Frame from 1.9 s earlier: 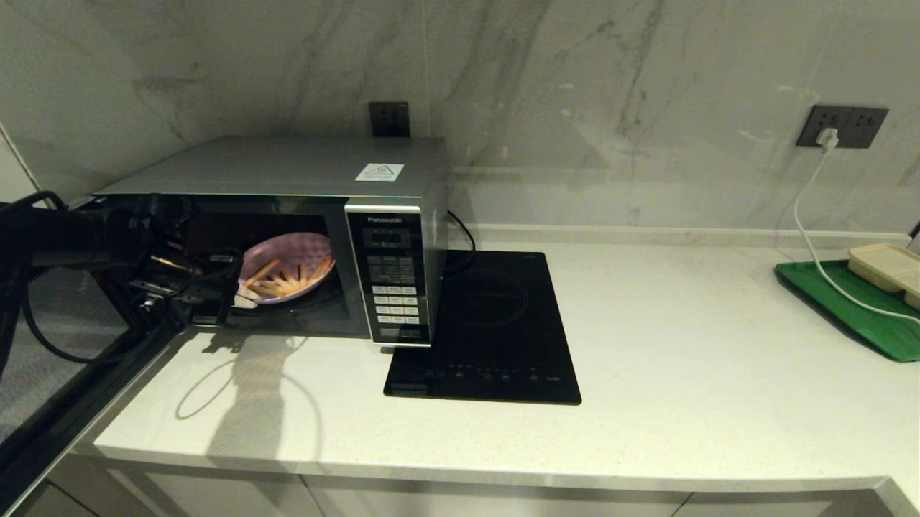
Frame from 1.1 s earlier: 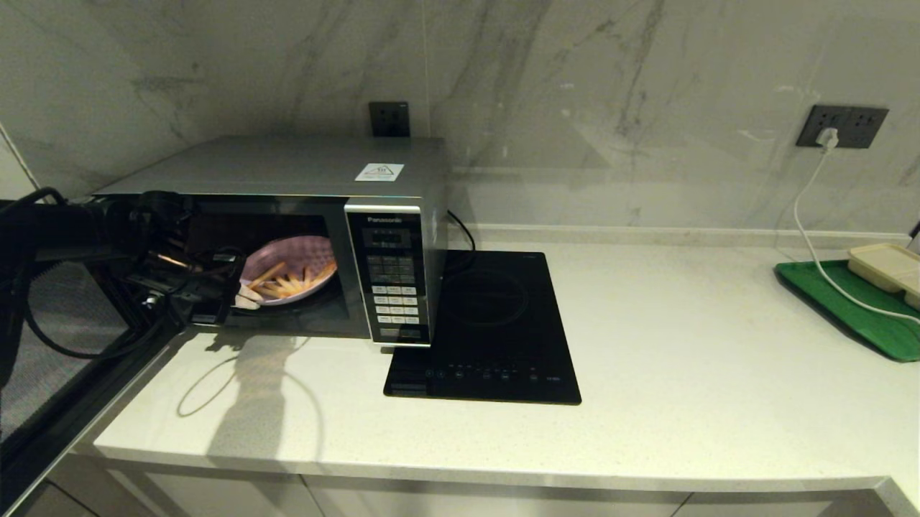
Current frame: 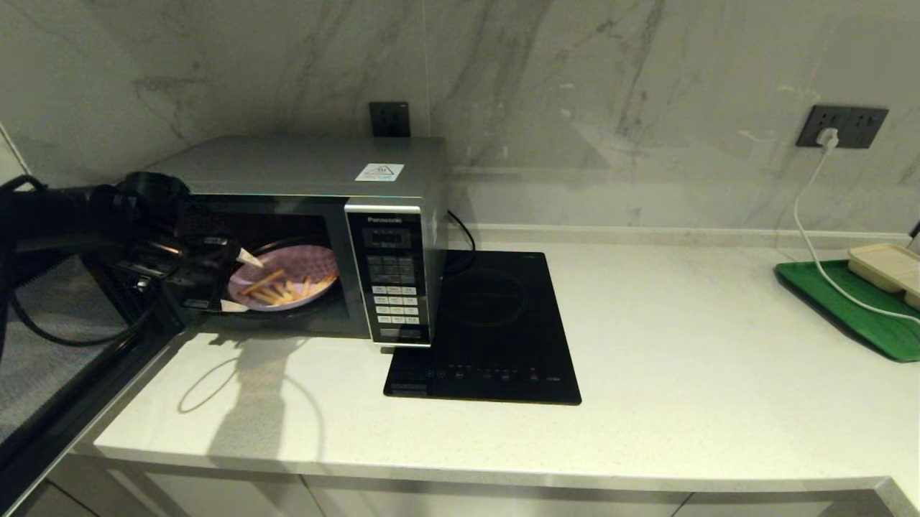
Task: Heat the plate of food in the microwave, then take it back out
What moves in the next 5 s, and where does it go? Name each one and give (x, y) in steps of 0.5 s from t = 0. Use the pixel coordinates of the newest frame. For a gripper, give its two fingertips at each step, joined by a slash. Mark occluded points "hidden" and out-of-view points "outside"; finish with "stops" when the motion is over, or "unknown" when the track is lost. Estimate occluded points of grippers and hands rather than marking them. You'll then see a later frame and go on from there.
microwave door with silver handle: (69, 345) (69, 345) (69, 345) (69, 345) (69, 345) (69, 345) (75, 348) (98, 363) (138, 356) (224, 290) (231, 284)
robot's left gripper: (263, 313)/(277, 273) (271, 291)/(290, 243) (260, 357)/(262, 354) (152, 362)/(154, 360) outside outside outside outside (79, 272)/(82, 271) (131, 322)/(134, 321) (250, 293)/(252, 292)

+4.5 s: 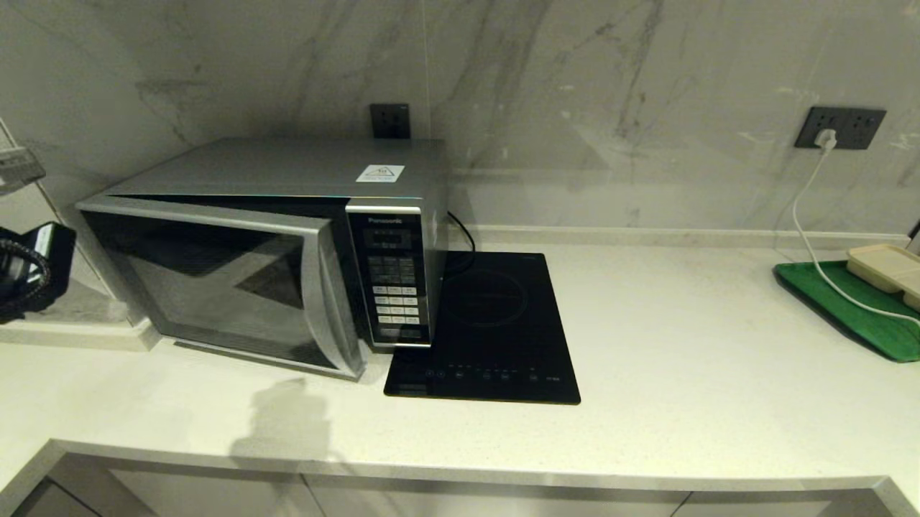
robot's left gripper: (138, 324)/(141, 323) (255, 290)/(257, 290) (286, 289)/(287, 288) (319, 263)/(321, 263) (333, 248)/(335, 247) (327, 251)/(329, 251) (262, 383)/(264, 383) (277, 419)/(279, 419) (302, 382)/(304, 383) (342, 403)/(343, 405) (381, 388)/(382, 390)

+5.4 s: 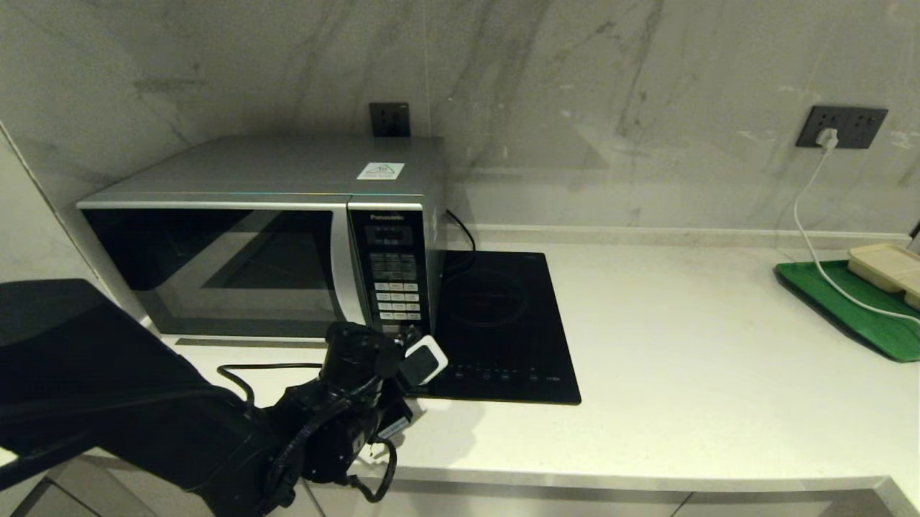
robot's left gripper: (398, 378)/(399, 380) (411, 374)/(411, 376) (422, 374)/(423, 375) (422, 370)/(423, 371) (407, 362)/(407, 364) (411, 346)/(412, 347) (414, 337)/(415, 338) (421, 333)/(422, 334) (424, 334)/(425, 335) stops

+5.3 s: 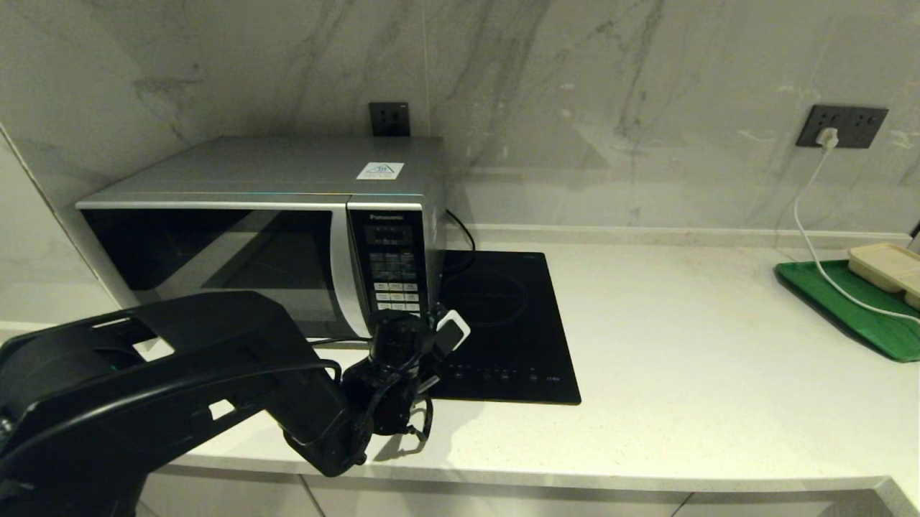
robot's left gripper: (426, 342)/(426, 343) (417, 341)/(418, 343) (417, 341)/(418, 342) (409, 361)/(410, 363) (343, 341)/(344, 343) (53, 357)/(56, 358) outside outside outside outside outside

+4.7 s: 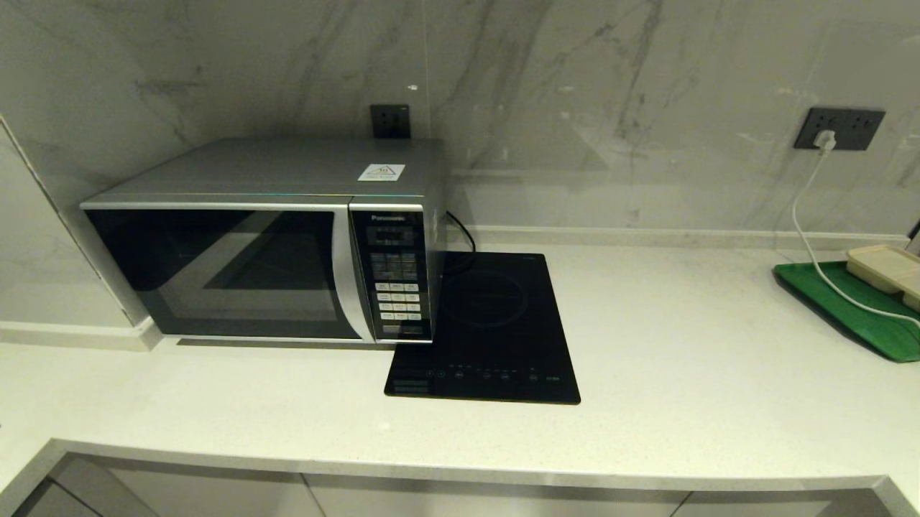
robot's left gripper: outside outside outside outside outside outside outside outside outside (257, 350)/(289, 340) (278, 297)/(276, 285)

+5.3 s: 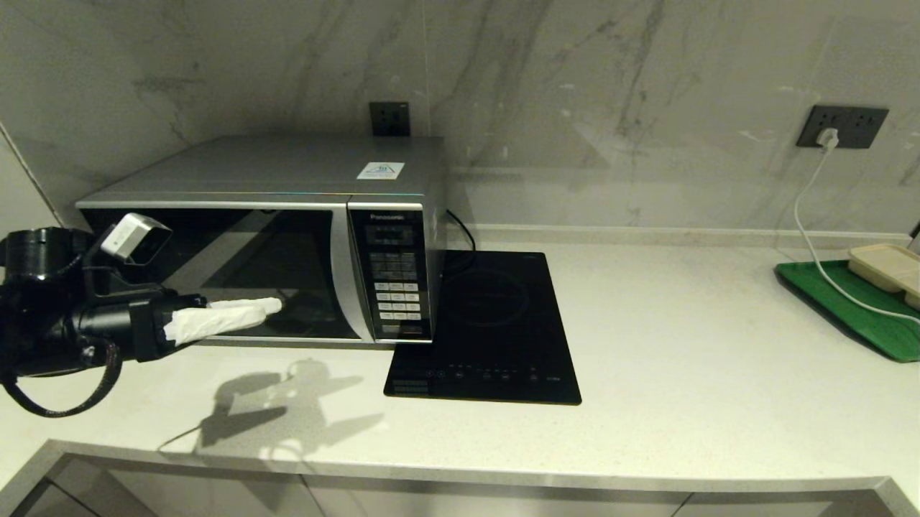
microwave door with silver handle: (231, 271) (231, 271) (231, 271) (232, 271) (232, 270) (232, 270) (231, 270) (230, 270) (225, 275) (219, 282) (213, 289)
silver microwave oven: (280, 237) (280, 237) (280, 237) (280, 237) (280, 237) (280, 237) (280, 237) (280, 237) (276, 241) (271, 245) (266, 250)
robot's left gripper: (299, 317)/(289, 322) (326, 317)/(318, 334) (339, 309)/(335, 326) (359, 303)/(358, 320) (369, 301)/(368, 320) (371, 302)/(365, 322) (375, 300)/(365, 322) (380, 302)/(368, 325) (381, 307)/(369, 330) (369, 322)/(355, 346) (364, 322)/(348, 347)

